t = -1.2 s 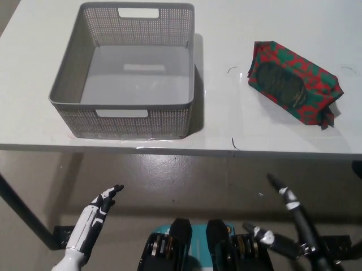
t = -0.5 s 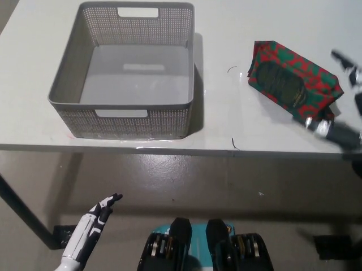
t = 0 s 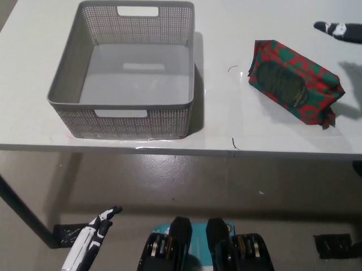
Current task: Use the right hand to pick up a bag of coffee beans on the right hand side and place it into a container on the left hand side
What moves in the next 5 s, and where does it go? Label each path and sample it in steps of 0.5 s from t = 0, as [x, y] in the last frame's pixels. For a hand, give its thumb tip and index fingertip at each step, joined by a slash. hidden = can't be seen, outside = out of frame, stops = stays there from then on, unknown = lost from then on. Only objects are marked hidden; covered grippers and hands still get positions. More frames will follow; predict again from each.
red and green coffee bag: [296, 82] [296, 82] [296, 82] [296, 82] [294, 83] [290, 84] [287, 81] [280, 54] [274, 30] hidden [133, 25]
left hand: [111, 222]/[122, 208] [111, 225]/[122, 211] [111, 223]/[121, 210] [110, 221]/[121, 207] [110, 217]/[120, 203] [110, 209]/[120, 195] [110, 206]/[120, 193] [110, 204]/[119, 191] [109, 204]/[119, 191] [112, 203]/[122, 190] [116, 200]/[127, 186]
right hand: [314, 25]/[354, 0] [291, 18]/[322, 0] [276, 29]/[297, 1] [281, 55]/[296, 18] [280, 83]/[300, 49] [273, 102]/[298, 67] [283, 90]/[298, 60] [277, 62]/[294, 32] [272, 37]/[291, 7] outside [117, 7]/[140, 0]

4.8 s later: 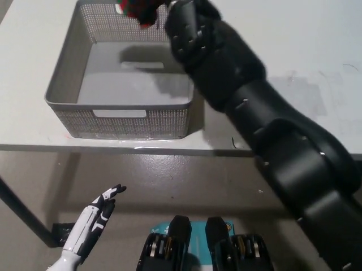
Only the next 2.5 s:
red and green coffee bag: [136, 1] [128, 61] [124, 74] stops
left hand: [115, 200]/[126, 187] [117, 201]/[129, 185] [118, 202]/[129, 185] [117, 205]/[129, 189] [113, 206]/[125, 193] [110, 220]/[121, 207]
right hand: [129, 0]/[148, 0] [99, 16]/[128, 0] outside [192, 14]/[238, 0] [250, 129]/[288, 81] [253, 226]/[283, 181]

